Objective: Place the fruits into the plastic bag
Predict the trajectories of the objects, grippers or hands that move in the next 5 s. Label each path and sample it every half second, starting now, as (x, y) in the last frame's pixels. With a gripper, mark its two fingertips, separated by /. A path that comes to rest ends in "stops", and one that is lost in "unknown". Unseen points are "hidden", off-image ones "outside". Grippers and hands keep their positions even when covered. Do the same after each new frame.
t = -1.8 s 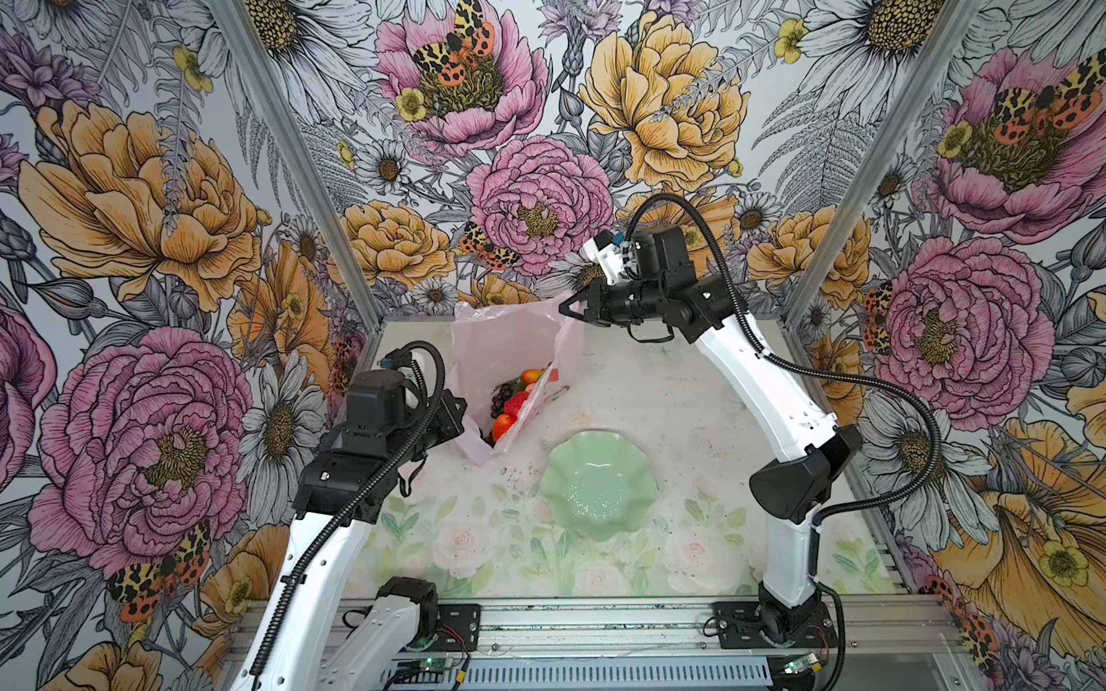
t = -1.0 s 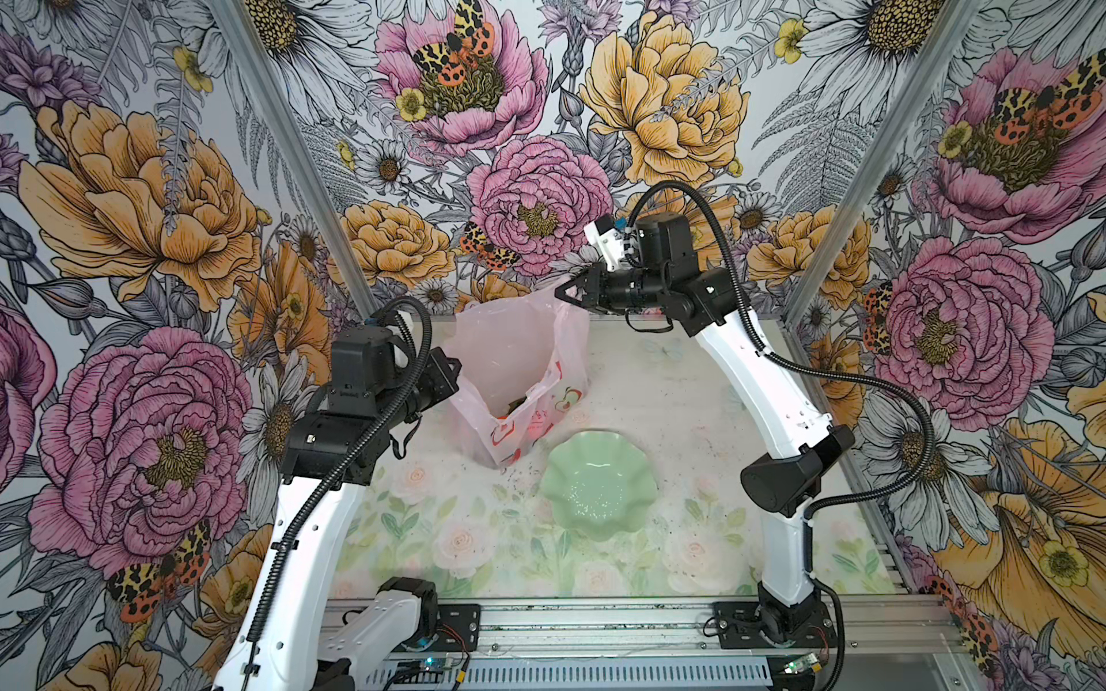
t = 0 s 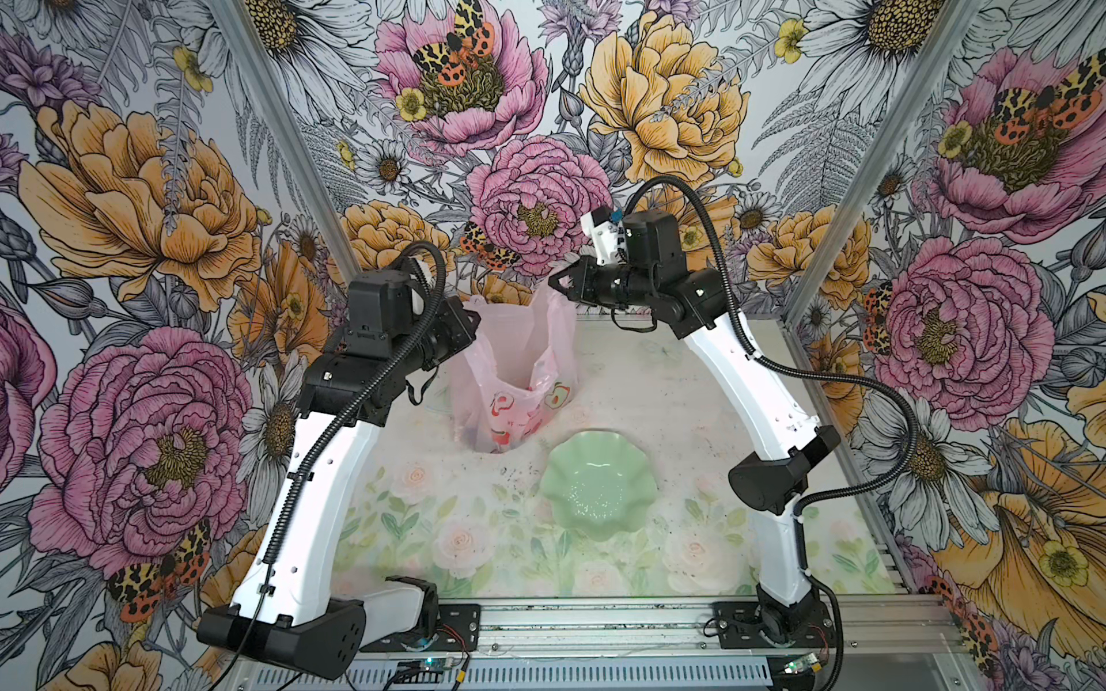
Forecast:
pink plastic bag with fruits: (513, 375) (520, 387) (525, 399) (527, 397) (522, 400) (531, 367) (561, 340) (596, 354) (585, 372) (593, 371) (594, 373)
robot's left gripper: (479, 318)/(480, 317) (469, 323)/(470, 323) (476, 352)/(477, 351) (486, 347)/(486, 347) (477, 337)/(477, 337) (473, 329)/(474, 328) (511, 264)/(512, 263) (545, 285)/(546, 285) (547, 296)/(548, 296) (549, 300)/(549, 300) (547, 310)/(553, 305)
robot's right gripper: (549, 282)/(549, 282) (535, 296)/(536, 296) (517, 318)/(517, 319) (548, 314)/(549, 314) (499, 324)/(500, 324) (539, 290)/(540, 291) (595, 232)/(595, 233) (622, 273)/(623, 273) (633, 303)/(634, 303) (649, 292)/(650, 292) (646, 303)/(656, 310)

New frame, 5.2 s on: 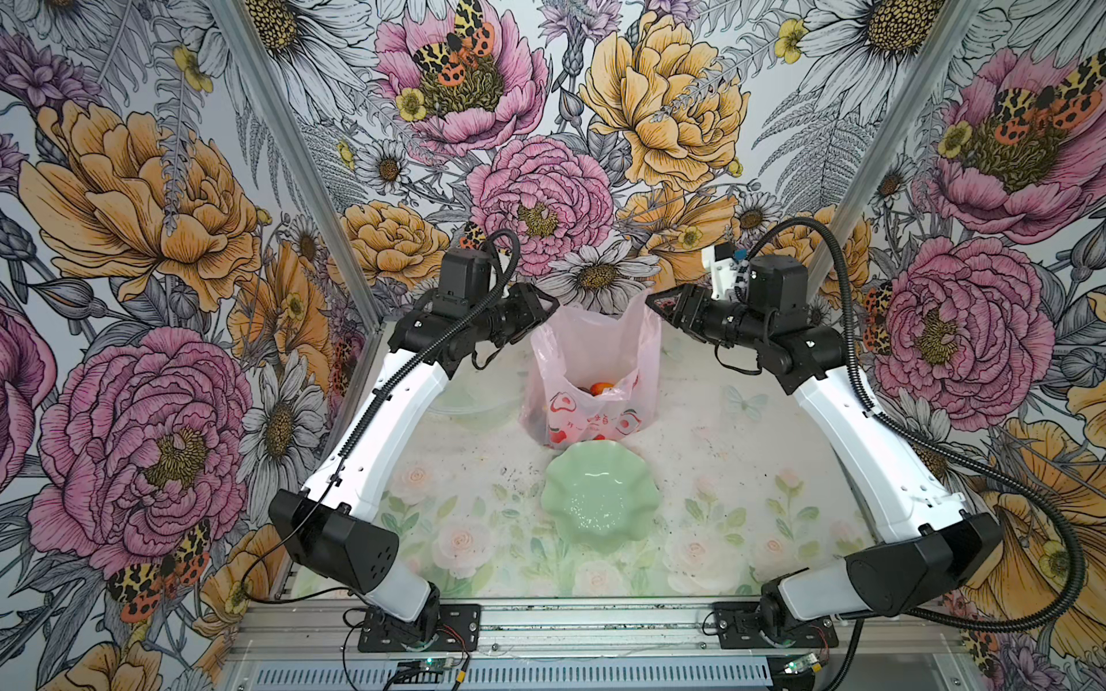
robot's left gripper: (540, 315)/(557, 302) (510, 318)/(543, 291) (463, 325)/(496, 297) (429, 349)/(467, 321) (384, 395)/(429, 370) (385, 412)/(434, 392) (384, 415)/(432, 396) (385, 421)/(431, 405) (390, 416)/(435, 401) (403, 408)/(447, 397) (411, 404)/(455, 397)
robot's right gripper: (648, 299)/(665, 310) (664, 291)/(691, 309) (704, 296)/(742, 304) (740, 333)/(785, 339) (743, 358)/(792, 369) (735, 393)/(782, 404) (731, 398)/(777, 406) stops

